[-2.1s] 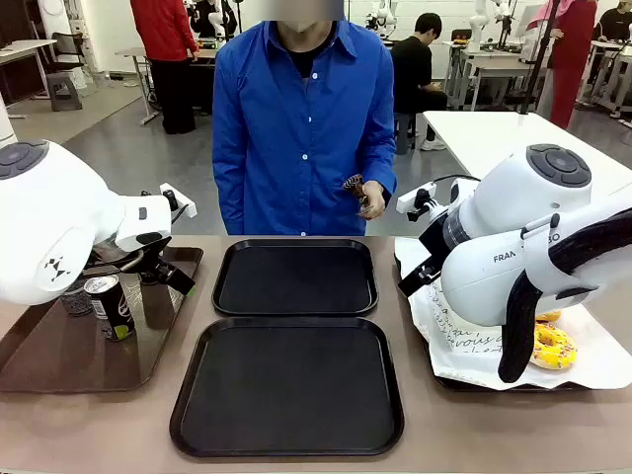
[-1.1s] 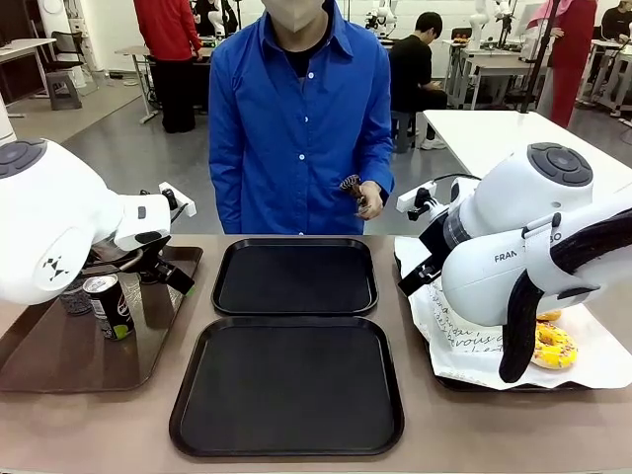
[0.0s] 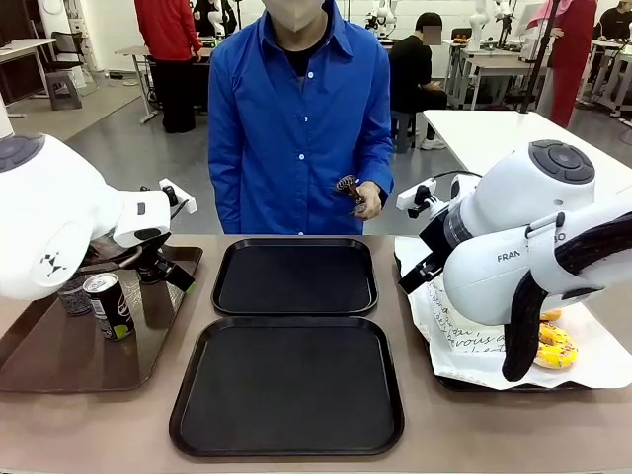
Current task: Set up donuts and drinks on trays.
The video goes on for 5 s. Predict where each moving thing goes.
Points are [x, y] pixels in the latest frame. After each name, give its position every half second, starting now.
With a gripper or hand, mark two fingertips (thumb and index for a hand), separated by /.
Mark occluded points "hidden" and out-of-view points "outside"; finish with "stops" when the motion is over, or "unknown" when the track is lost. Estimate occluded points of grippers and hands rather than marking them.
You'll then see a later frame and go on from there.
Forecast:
metal tongs: [354, 194] [353, 194] [353, 194] [352, 195] [352, 197] [351, 199] [351, 200] [422, 202] [493, 204] [538, 212] [539, 217]
hand on the right: [357, 190]/[355, 208] [357, 190]/[355, 208] [357, 190]/[355, 208] [357, 191]/[355, 209] [357, 192]/[355, 211] [357, 194]/[356, 213] [357, 196]/[357, 214] [426, 196]/[432, 214] [496, 196]/[506, 214] [540, 204]/[551, 220] [541, 209]/[551, 224]
robot's left gripper: [189, 288]/[157, 266] [142, 280]/[116, 253] [103, 280]/[78, 250] [101, 255]/[79, 247] [22, 185]/[19, 222] outside outside outside outside outside outside
robot's right gripper: [438, 264]/[405, 287] [471, 266]/[438, 294] [526, 242]/[489, 276] [529, 253]/[493, 268] [576, 261]/[562, 231] outside outside outside stops

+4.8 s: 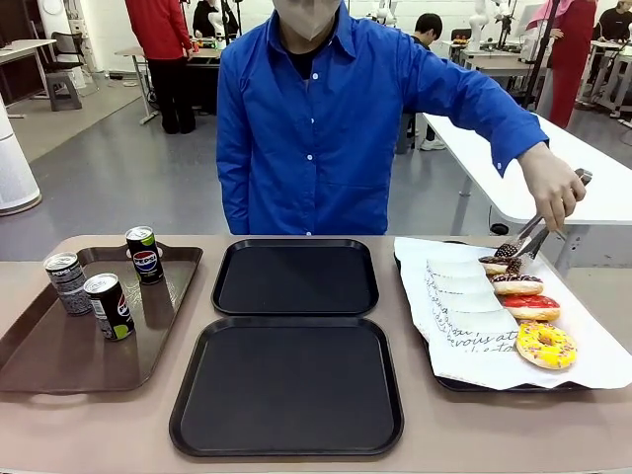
chocolate glazed donut: [501, 266] [499, 259] [497, 238] [486, 219] [462, 201] [385, 190] [315, 189] [279, 206] [280, 220] [295, 262] [344, 373]
white paper holder with script: [456, 271] [456, 271] [456, 271] [455, 271] [435, 267] [336, 248] [277, 233] [276, 228] [279, 233] [295, 282] [339, 387]
metal tongs: [540, 221] [536, 210] [519, 209] [496, 204] [467, 200] [409, 197] [357, 197] [330, 199] [351, 195] [392, 190] [400, 193]
hand on the left: outside [256, 232]/[250, 240] [286, 203]/[280, 213] [366, 235]/[361, 245] [412, 255]/[407, 265] [322, 229]/[316, 236] [264, 209]/[259, 219] [261, 202]/[255, 220] [263, 209]/[256, 228] [270, 253]/[266, 275] [311, 355]/[312, 385]
hand on the right: [544, 215]/[553, 231] [536, 199]/[548, 213] [515, 200]/[532, 206] [490, 194]/[505, 204] [460, 190]/[473, 202] [416, 191]/[422, 205] [372, 192]/[373, 206] [346, 193]/[346, 207] [361, 192]/[361, 210] [387, 191]/[385, 211] [389, 187]/[387, 205]
robot's left gripper: outside outside [68, 211]/[20, 211] [103, 249]/[51, 242] [106, 250]/[55, 244] [107, 251]/[56, 244] [119, 260]/[69, 256] [124, 271]/[72, 272] [128, 281]/[77, 283] [134, 284]/[84, 285] [132, 293]/[83, 293]

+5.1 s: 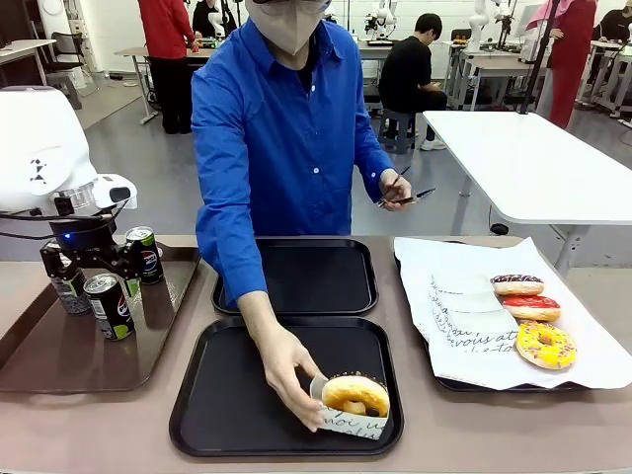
black Pepsi can: [110, 307] [110, 307] [105, 303] [82, 288] [58, 291] [82, 293] [139, 328] [203, 367] [221, 377] [227, 375] [245, 367]
purple glazed donut with white sprinkles: [516, 285] [516, 285] [516, 285] [516, 285] [516, 285] [516, 285] [516, 285] [516, 285] [516, 284] [514, 278] [502, 254]
metal tongs: [401, 194] [394, 191] [366, 184] [345, 180] [353, 181] [377, 186] [451, 202] [531, 218] [558, 229] [555, 230] [535, 212]
hand on the left: [320, 376]/[323, 408] [299, 316]/[295, 343] [234, 196]/[233, 207] outside outside outside outside outside outside outside outside
hand on the right: [389, 187]/[387, 203] [382, 188]/[381, 206] [364, 193]/[360, 210] [348, 191]/[343, 207] [355, 190]/[349, 207] [379, 194]/[376, 211] [447, 200]/[459, 214] [526, 209]/[551, 224] [556, 223]/[570, 244] [554, 221]/[564, 241] [533, 203]/[546, 217]
robot's left gripper: [131, 294]/[85, 294] [122, 299]/[96, 299] [123, 299]/[93, 298] [98, 276]/[66, 275] [72, 280]/[38, 280] [86, 281]/[53, 278] [159, 323]/[130, 307] [229, 371]/[202, 349] [241, 378]/[214, 358] [245, 377]/[218, 357] [265, 364]/[237, 350]

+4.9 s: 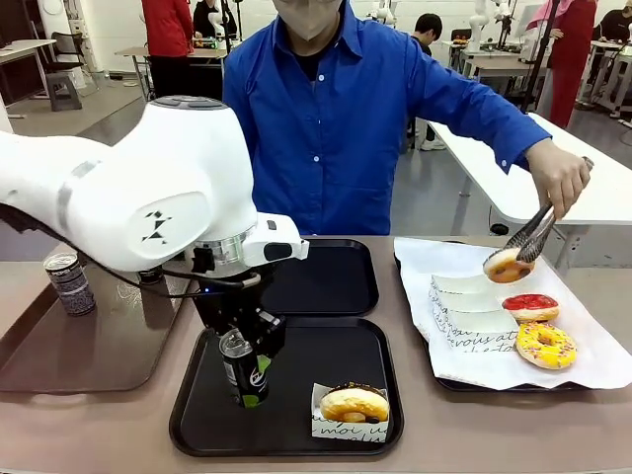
purple glazed donut with white sprinkles: [509, 265] [477, 213] [467, 199] [462, 186] [454, 185] [443, 186] [387, 182] [326, 182] [289, 204] [290, 228] [316, 252]
white paper holder with script: [463, 290] [463, 290] [463, 290] [463, 290] [425, 278] [362, 257] [311, 239] [273, 227] [273, 229] [288, 244] [314, 267]
metal tongs: [548, 214] [485, 204] [452, 205] [446, 199] [438, 198] [429, 200] [392, 197] [354, 196] [335, 203] [342, 200] [366, 188]
hand on the left: outside outside [318, 221]/[320, 230] [417, 262]/[425, 269] [401, 261]/[406, 276] [343, 240]/[344, 262] [296, 221]/[293, 240] [261, 206]/[254, 220] [260, 206]/[253, 220] [273, 221]/[268, 236] [295, 247]/[294, 262]
hand on the right: [545, 204]/[558, 218] [483, 199]/[499, 210] [444, 203]/[448, 219] [437, 199]/[439, 214] [430, 198]/[432, 215] [421, 200]/[423, 218] [394, 197]/[394, 215] [366, 194]/[363, 212] [345, 197]/[342, 212] [347, 193]/[345, 209] [365, 185]/[363, 204]
robot's left gripper: [264, 367]/[236, 352] [268, 359]/[241, 347] [271, 359]/[238, 343] [274, 350]/[227, 329] [242, 328]/[190, 308] [230, 326]/[177, 308] [230, 321]/[178, 303] [155, 226]/[100, 233] [80, 222]/[24, 237] [68, 217]/[11, 231] [68, 223]/[11, 237]

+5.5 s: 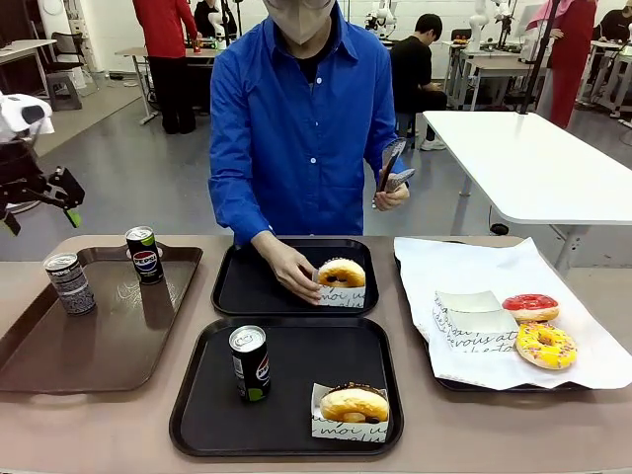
Pepsi can with silver print: [70, 283] [70, 283] [70, 283] [70, 283] [70, 283] [70, 283] [69, 284] [67, 284] [45, 281] [27, 280] [28, 279]
white paper holder with script: [469, 308] [469, 308] [469, 308] [469, 308] [469, 308] [469, 308] [469, 308] [469, 308] [469, 308] [457, 297] [409, 247]
metal tongs: [391, 177] [388, 175] [370, 176] [367, 175] [364, 173] [371, 176] [388, 180] [399, 181] [408, 183] [416, 184] [415, 184]
hand on the left: [317, 274]/[320, 288] [299, 253]/[296, 270] [234, 233]/[230, 240] outside outside outside [256, 229]/[250, 236] [309, 216]/[307, 225] [404, 267]/[401, 282] [433, 287]/[431, 309] [393, 241]/[387, 258]
hand on the right: [383, 178]/[381, 199] [380, 175]/[377, 197] [361, 188]/[357, 200] [359, 186]/[354, 200] [356, 185]/[351, 200] [364, 182]/[358, 201] [381, 181]/[376, 202] [390, 182]/[384, 201] [398, 181]/[393, 202] [404, 181]/[399, 202] [404, 181]/[399, 202]
robot's left gripper: [77, 224]/[21, 231] [84, 232]/[32, 230] [82, 246]/[31, 246] [85, 257]/[36, 259] [88, 267]/[39, 268] [89, 275]/[43, 277] [83, 278]/[57, 279] [71, 280]/[68, 280] [69, 270]/[38, 271] [42, 272]/[8, 272] [43, 271]/[9, 273]

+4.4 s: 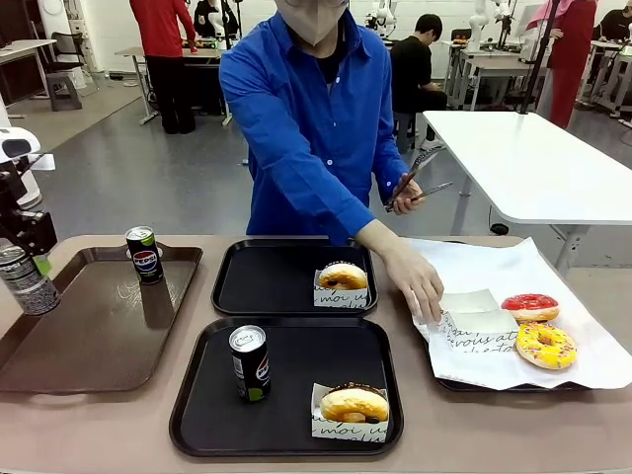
Pepsi can with silver print: [27, 280] [27, 280] [36, 277] [65, 270] [107, 260] [107, 263] [107, 263] [107, 263] [125, 256] [157, 242] [76, 258]
red glazed donut: [531, 307] [531, 307] [531, 307] [531, 307] [531, 307] [523, 301] [434, 220] [313, 191] [285, 197] [289, 209] [335, 244]
white paper holder with script: [467, 307] [419, 257] [304, 229] [258, 219] [270, 218] [274, 221] [282, 223] [283, 222] [282, 222] [289, 224] [334, 255]
metal tongs: [416, 184] [415, 184] [446, 203] [505, 227] [576, 253] [568, 253] [470, 205] [365, 186] [351, 175] [378, 169] [391, 168]
hand on the left: [441, 296]/[439, 319] [401, 250]/[396, 268] [293, 215]/[285, 232] [250, 201]/[241, 219] [261, 199]/[252, 218] [266, 201]/[258, 220] [268, 203]/[267, 223] [269, 203]/[268, 219] [267, 203]/[265, 217] [269, 206]/[271, 220] [311, 241]/[317, 255]
hand on the right: [404, 181]/[399, 202] [404, 181]/[399, 202] [433, 195]/[442, 214] [493, 215]/[514, 233] [570, 235]/[598, 255] [567, 238]/[586, 257] [483, 191]/[490, 207] [376, 178]/[375, 192] [360, 177]/[357, 193] [376, 178]/[370, 195] [384, 173]/[380, 190]
robot's left gripper: [44, 272]/[10, 273] [42, 271]/[8, 273] [44, 271]/[10, 273] [88, 262]/[57, 259] [125, 255]/[95, 250] [125, 257]/[96, 253] [125, 257]/[96, 253] [125, 257]/[96, 253] [127, 258]/[97, 253] [173, 239]/[146, 232] [113, 257]/[88, 249]

